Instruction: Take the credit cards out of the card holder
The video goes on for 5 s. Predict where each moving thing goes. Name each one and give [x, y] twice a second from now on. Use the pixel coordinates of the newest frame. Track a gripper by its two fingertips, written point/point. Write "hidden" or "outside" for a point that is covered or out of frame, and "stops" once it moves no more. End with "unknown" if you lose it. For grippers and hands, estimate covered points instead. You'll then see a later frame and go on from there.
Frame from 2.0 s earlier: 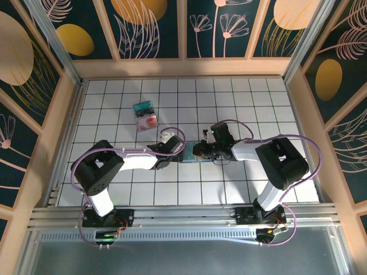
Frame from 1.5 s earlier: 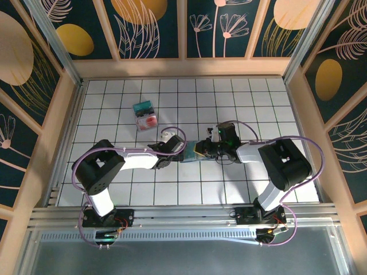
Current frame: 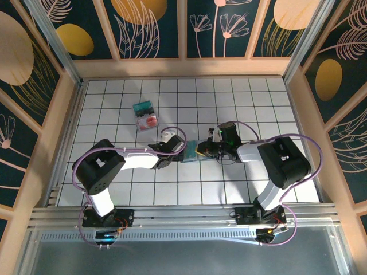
teal credit card: [191, 150] [192, 150] [193, 149] [194, 149] [194, 147] [198, 143] [201, 139] [203, 134] [199, 119] [196, 114] [195, 114]
robot's left gripper: [160, 149]/[179, 150] [160, 149]/[179, 150] [164, 144]/[183, 145] [167, 145]/[186, 148] [168, 145]/[187, 148] [167, 146]/[186, 148] [164, 145]/[183, 147] [161, 129]/[181, 127] [171, 119]/[186, 119] [185, 118]/[192, 120] [189, 117]/[192, 117]
robot's right gripper: [196, 150]/[196, 150] [198, 150]/[198, 150] [199, 151]/[199, 151] [198, 149]/[199, 150] [196, 147]/[197, 148] [198, 149]/[198, 149] [204, 147]/[204, 147] [207, 135]/[207, 135] [204, 119]/[204, 119] [201, 117]/[201, 117] [200, 118]/[200, 118]

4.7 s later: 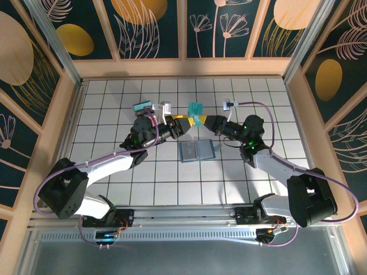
teal credit card: [196, 114] [195, 114] [181, 106] [163, 100] [149, 103] [144, 105] stops
robot's left gripper: [187, 117]/[192, 119] [190, 117]/[190, 117] [182, 110]/[182, 110] [158, 103]/[158, 103] [142, 103]/[142, 103] [139, 107]/[139, 107] [139, 105]/[139, 105] [140, 107]/[140, 107] [139, 106]/[140, 109] [138, 101]/[140, 105] [130, 83]/[140, 97]
robot's right gripper: [200, 117]/[200, 117] [199, 118]/[199, 118] [200, 119]/[202, 119] [215, 116]/[222, 117] [220, 118]/[234, 121] [223, 116]/[239, 121] [224, 116]/[240, 122] [224, 116]/[240, 123] [223, 116]/[239, 123] [222, 116]/[238, 123] [217, 119]/[234, 126]

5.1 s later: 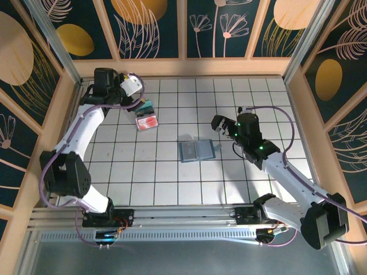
robot's left gripper: [130, 82]/[142, 99] [125, 83]/[144, 99] [129, 98]/[150, 105] [134, 113]/[153, 115] [133, 113]/[154, 112] [130, 115]/[150, 112] [130, 115]/[150, 112] [129, 115]/[150, 112] [129, 114]/[150, 112] [140, 117]/[161, 118] [168, 132]/[186, 140]
robot's right gripper: [216, 119]/[233, 126] [206, 131]/[223, 134] [194, 145]/[203, 144] [185, 152]/[192, 150] [184, 156]/[194, 153] [184, 156]/[192, 154] [186, 155]/[190, 154] [190, 151]/[192, 151] [193, 148]/[197, 147] [200, 145]/[203, 145] [204, 145]/[207, 146]

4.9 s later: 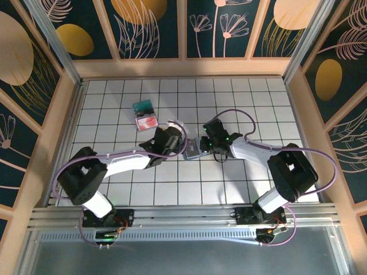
robot's left gripper: [165, 131]/[184, 138] [176, 133]/[193, 143] [188, 129]/[204, 139] [190, 130]/[207, 139] [174, 125]/[195, 128] [159, 142]/[179, 143] [161, 146]/[180, 147] stops
robot's right gripper: [203, 145]/[206, 146] [208, 144]/[212, 145] [216, 134]/[224, 137] [225, 132]/[234, 136] [223, 132]/[231, 136] [207, 139]/[213, 141] [197, 144]/[202, 145] [196, 148]/[199, 149] [195, 150]/[199, 150] stops

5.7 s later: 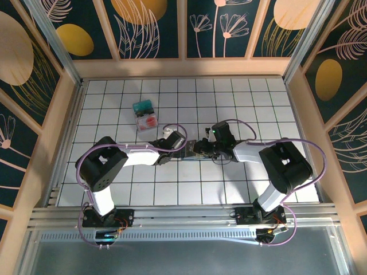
robot's left gripper: [162, 146]/[181, 147] [162, 146]/[181, 147] [161, 145]/[180, 147] [162, 145]/[181, 146] [162, 145]/[180, 146] [161, 144]/[180, 145] [168, 141]/[187, 143] [167, 142]/[186, 145] [167, 142]/[186, 145] [166, 142]/[185, 145] [164, 141]/[183, 144]
robot's right gripper: [193, 150]/[195, 151] [194, 147]/[196, 148] [195, 148]/[197, 149] [196, 148]/[198, 149] [199, 148]/[199, 149] [200, 150]/[200, 150] [200, 151]/[200, 151] [199, 150]/[200, 151] [198, 146]/[199, 148] stops

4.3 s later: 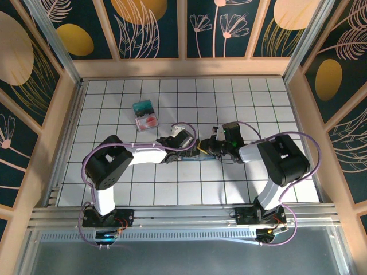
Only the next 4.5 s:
black credit card: [194, 148] [195, 148] [200, 147] [201, 146] [199, 144] [197, 143] [195, 143] [192, 141] [189, 133] [186, 126]
robot's left gripper: [167, 142]/[186, 145] [165, 142]/[184, 145] [164, 141]/[183, 144] [162, 138]/[182, 140] [167, 121]/[186, 127] [183, 127]/[192, 138] [191, 135]/[194, 144] [192, 142]/[192, 142] [185, 132]/[185, 132] [182, 127]/[182, 127]
robot's right gripper: [198, 147]/[198, 147] [199, 147]/[199, 147] [202, 147]/[202, 147] [208, 145]/[208, 145] [208, 139]/[208, 139] [203, 141]/[203, 141] [198, 142]/[198, 141] [197, 142]/[198, 142] [204, 134]/[210, 129] [200, 132]/[205, 127]

